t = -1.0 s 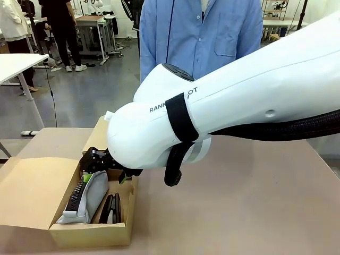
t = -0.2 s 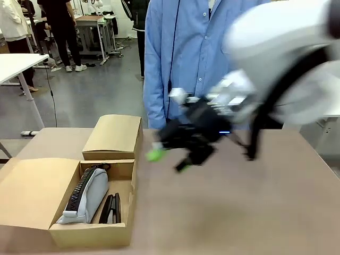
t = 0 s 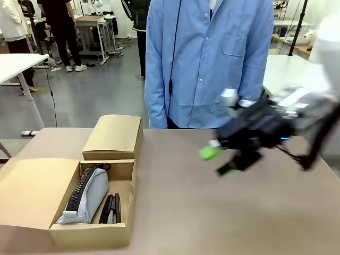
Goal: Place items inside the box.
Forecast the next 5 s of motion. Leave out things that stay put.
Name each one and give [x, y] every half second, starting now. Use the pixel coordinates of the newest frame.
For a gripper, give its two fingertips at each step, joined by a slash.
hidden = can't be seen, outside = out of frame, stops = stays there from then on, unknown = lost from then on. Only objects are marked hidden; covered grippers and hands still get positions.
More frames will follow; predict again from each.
robot's left gripper: outside outside outside outside outside outside/[1, 124] outside/[8, 123] outside/[2, 125] outside outside/[5, 162] [11, 194]/[23, 170]
robot's right gripper: [221, 172]/[206, 154] [303, 159]/[300, 131] [330, 165]/[334, 134] [323, 165]/[324, 135] stops

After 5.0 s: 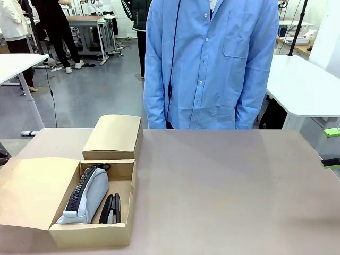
cardboard box with hinged lid: [69, 201] [68, 195] [70, 190] [80, 190] [92, 196] [94, 200] stops
robot's left gripper: [11, 194]/[23, 170] [15, 186]/[28, 161] [17, 154]/[26, 129] [53, 153]/[63, 130] [76, 171]/[90, 149] [83, 189]/[99, 166] [77, 188]/[94, 164] [91, 192]/[105, 169] [100, 196]/[113, 173] [89, 172]/[101, 153] [37, 136]/[42, 139]

